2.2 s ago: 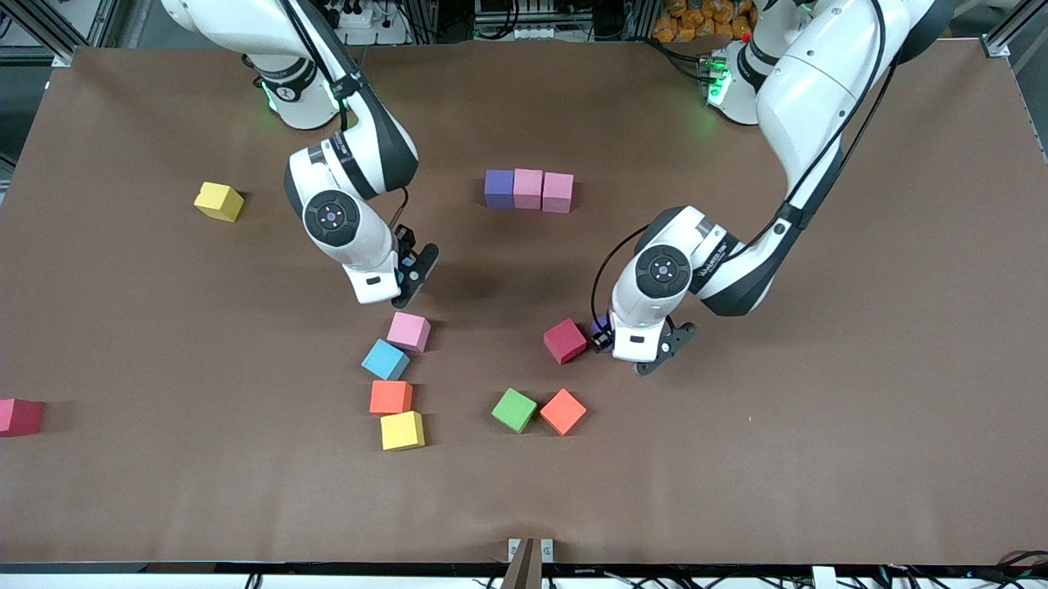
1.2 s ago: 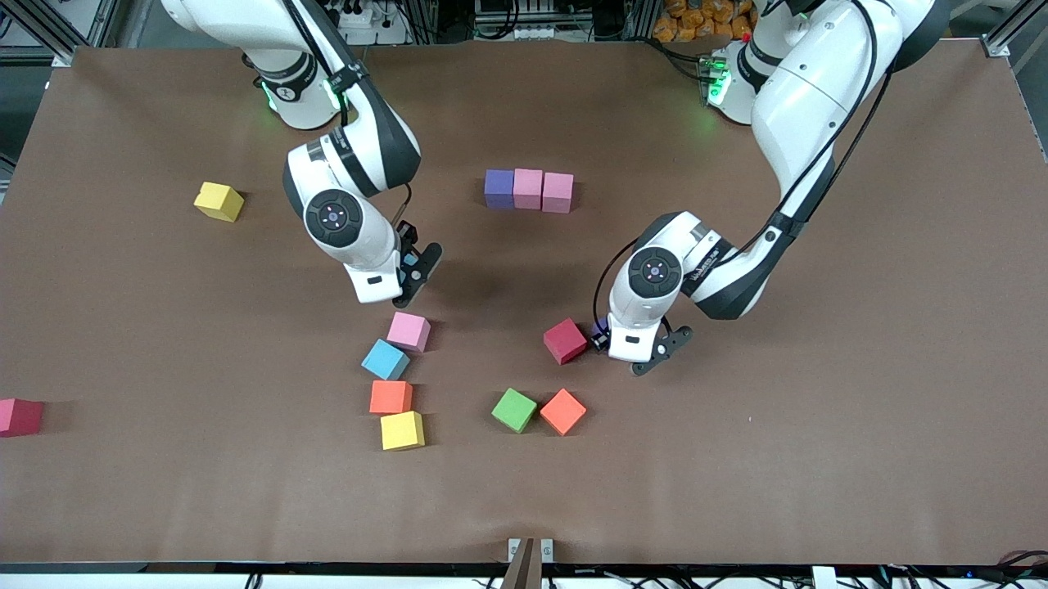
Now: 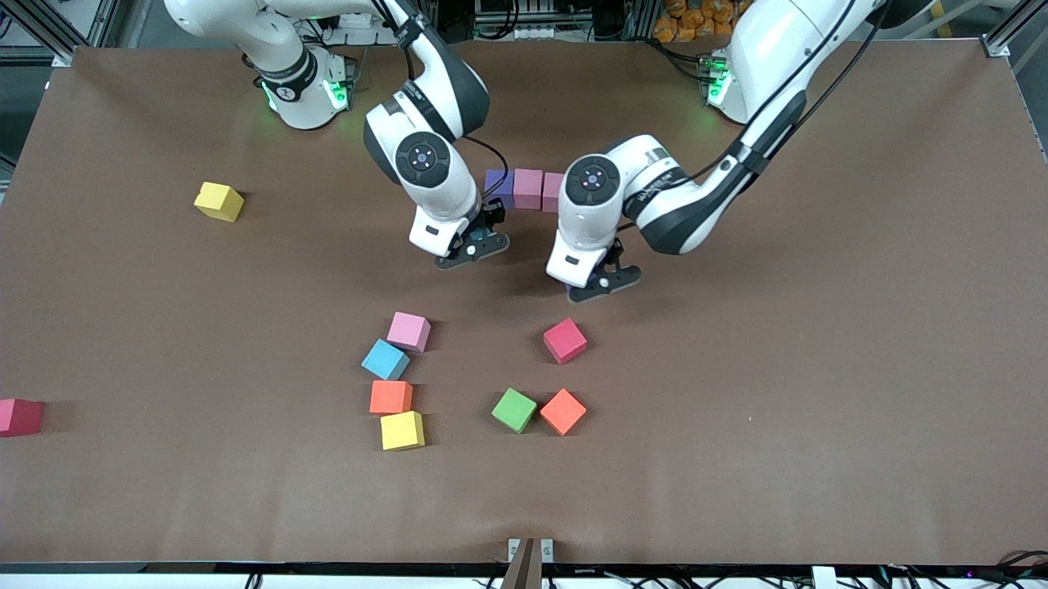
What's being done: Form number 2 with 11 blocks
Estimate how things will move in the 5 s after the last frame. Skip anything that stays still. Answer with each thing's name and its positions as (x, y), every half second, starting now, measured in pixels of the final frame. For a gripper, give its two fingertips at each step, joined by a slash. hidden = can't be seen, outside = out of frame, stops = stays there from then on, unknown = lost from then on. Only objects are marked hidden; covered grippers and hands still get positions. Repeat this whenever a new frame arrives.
teal block: (470, 239) (466, 246) (442, 262) (425, 272) (424, 272) (424, 272) (426, 271) (430, 270) (448, 269) (488, 257) (510, 260)
robot's left gripper: (570, 281)/(594, 272) (545, 256)/(568, 251) (542, 244)/(565, 241) (542, 237)/(566, 234) (542, 227)/(565, 225) (544, 223)/(567, 221) (538, 222)/(576, 218) (532, 234)/(573, 227) (560, 306)/(601, 288) (583, 360)/(618, 335) (585, 372)/(619, 345)
robot's right gripper: (462, 238)/(488, 228) (461, 242)/(486, 232) (425, 266)/(449, 254) (416, 270)/(440, 258) (416, 271)/(440, 258) (416, 272)/(439, 259) (416, 272)/(440, 259) (423, 269)/(446, 256) (435, 266)/(460, 255) (475, 251)/(500, 243) (498, 258)/(523, 252)

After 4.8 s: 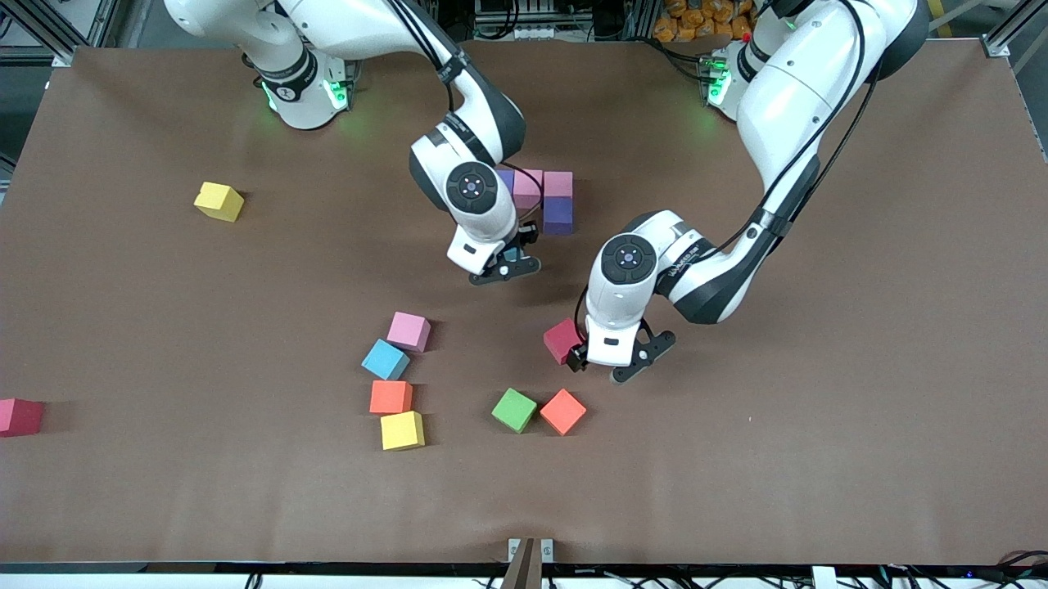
teal block: (508, 257) (515, 261) (535, 255) (547, 254) (551, 253) (557, 249) stops
robot's left gripper: (582, 366)/(617, 340) (583, 375)/(617, 348) (577, 379)/(609, 350) (618, 406)/(644, 371) (651, 421)/(673, 383) (645, 418)/(668, 381) (644, 418)/(667, 381) stops
robot's right gripper: (493, 252)/(519, 246) (502, 262)/(527, 257) (524, 254)/(549, 251) (538, 255)/(563, 254) (541, 255)/(566, 254) (544, 249)/(569, 249) (542, 247)/(567, 247) (541, 247)/(566, 246) (545, 243)/(569, 243) (544, 241)/(569, 242) (537, 240)/(577, 241)

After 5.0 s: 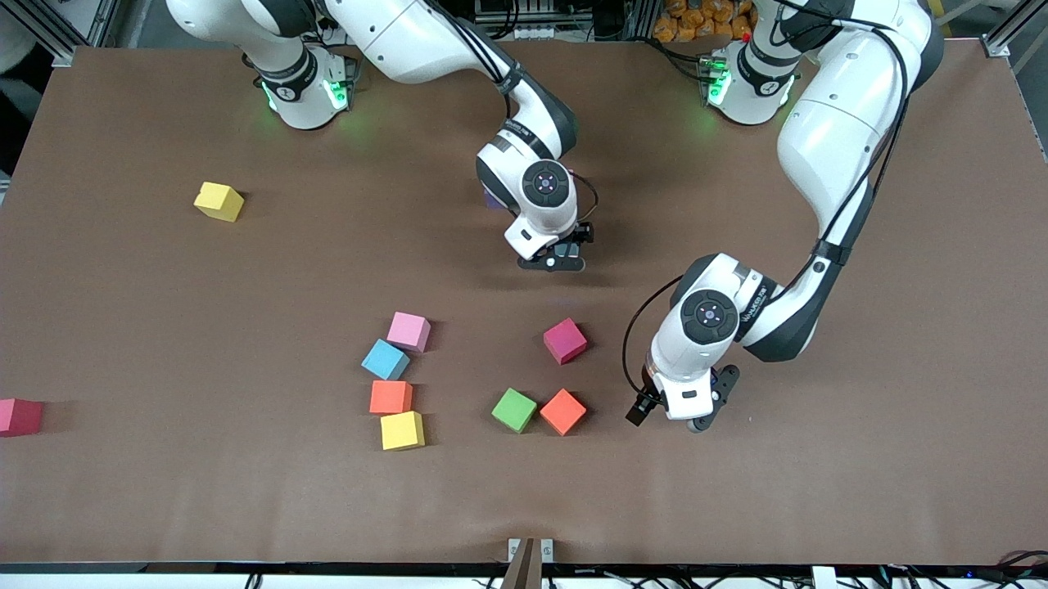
robot's left gripper: (637, 415)/(661, 378) (636, 415)/(660, 378) (623, 408)/(648, 373) (597, 394)/(623, 359) (593, 391)/(618, 356) (588, 386)/(614, 351) (580, 377)/(606, 342) (563, 362)/(591, 330) (557, 354)/(586, 324) (561, 350)/(581, 331) (562, 343)/(580, 321)
robot's right gripper: (537, 240)/(577, 241) (537, 241)/(578, 242) (535, 244)/(576, 242) (535, 245)/(576, 241) (538, 245)/(579, 241) (533, 243)/(576, 239) (479, 249)/(527, 247) (435, 281)/(484, 277) (399, 309)/(448, 298) (392, 310)/(443, 294) (389, 307)/(441, 290)

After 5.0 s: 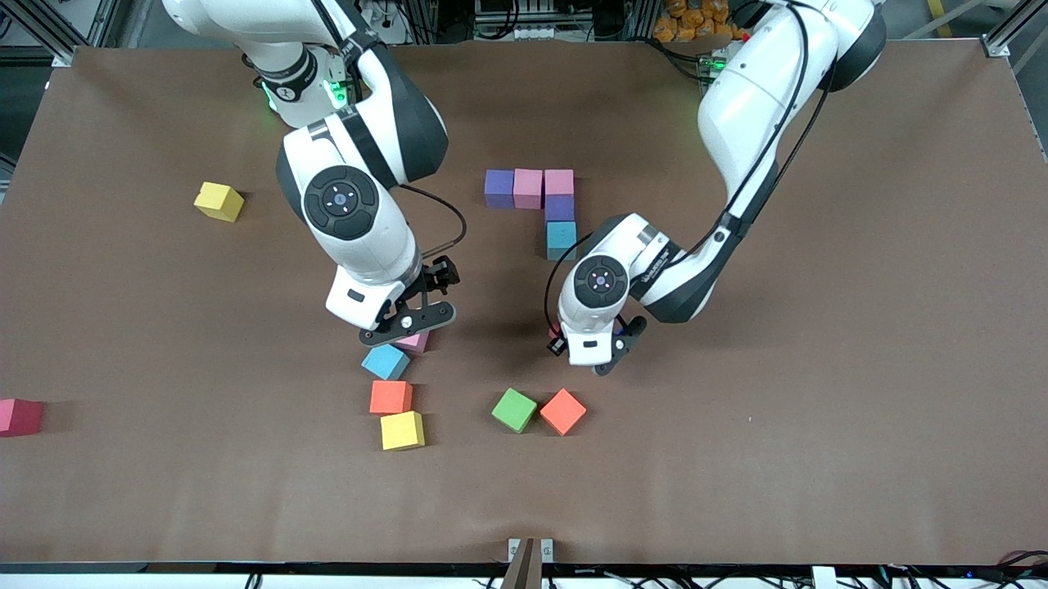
red block: (571, 334) (555, 307) (528, 278) (513, 256) (522, 247) stops
robot's left gripper: (562, 344)/(580, 323) (552, 316)/(563, 290) (526, 281)/(531, 254) (520, 271)/(520, 244) (521, 246)/(522, 220) (539, 265)/(538, 238) (534, 259)/(533, 233) stops
robot's right gripper: (389, 307)/(442, 290) (389, 309)/(441, 291) (389, 309)/(441, 292) (389, 309)/(441, 291) (389, 309)/(441, 291) (389, 309)/(441, 291) (389, 309)/(441, 291) (389, 308)/(441, 290) (386, 308)/(438, 288) (370, 316)/(422, 295) (371, 315)/(423, 295)

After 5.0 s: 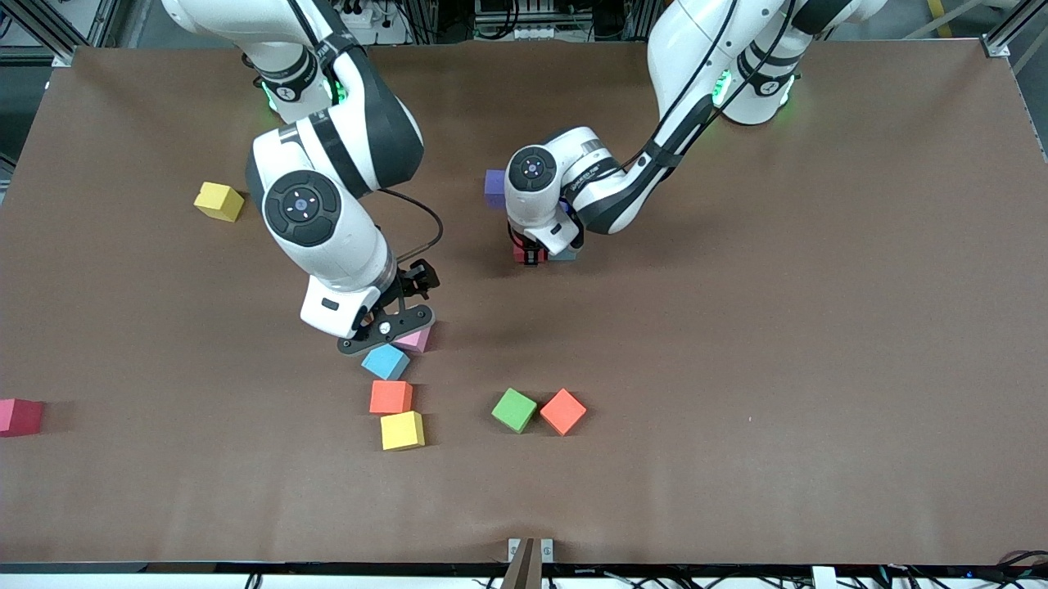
robot's left gripper: (530, 258)/(530, 233) (530, 258)/(530, 233) (531, 258)/(531, 233) (531, 258)/(531, 232) (532, 258)/(533, 229) (530, 257)/(531, 228) (530, 251)/(531, 222) (532, 250)/(533, 220) (538, 247)/(539, 215) (586, 300)/(586, 265) (637, 349)/(641, 312)
robot's right gripper: (371, 315)/(423, 295) (372, 315)/(423, 294) (372, 315)/(423, 294) (374, 314)/(426, 293) (374, 314)/(426, 293) (375, 314)/(426, 293) (376, 315)/(425, 296) (376, 316)/(425, 298) (378, 320)/(425, 305) (377, 318)/(424, 318) (379, 321)/(422, 332)

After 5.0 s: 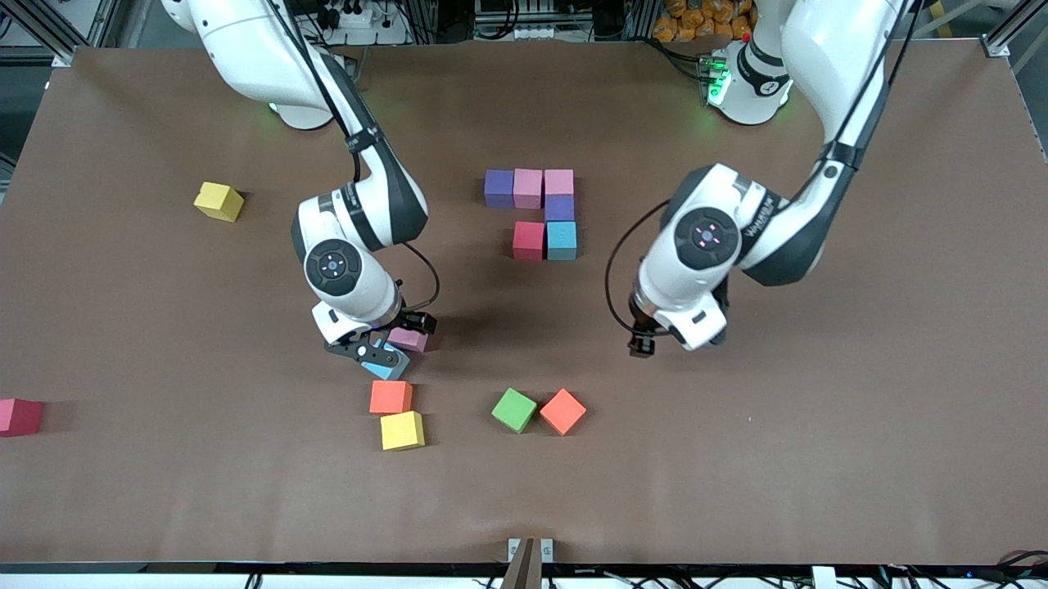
pink block: (409, 332) (409, 332) (409, 332) (409, 332) (413, 331) (425, 319) (441, 297) hidden hidden (485, 262) (490, 250)
robot's left gripper: (634, 346)/(638, 310) (656, 371)/(667, 336) (658, 375)/(675, 343) (662, 375)/(681, 346) (662, 376)/(682, 347) (654, 393)/(678, 368) (653, 407)/(668, 376) (661, 426)/(655, 389) (656, 442)/(638, 408) (706, 464)/(681, 432) (701, 464)/(675, 432)
robot's right gripper: (379, 320)/(423, 330) (381, 323)/(422, 337) (391, 322)/(430, 335) (395, 324)/(427, 334) (400, 328)/(424, 334) (407, 315)/(433, 318) (435, 291)/(461, 283) (442, 282)/(460, 262) (469, 274)/(473, 249) (480, 270)/(477, 247) (489, 258)/(485, 235)

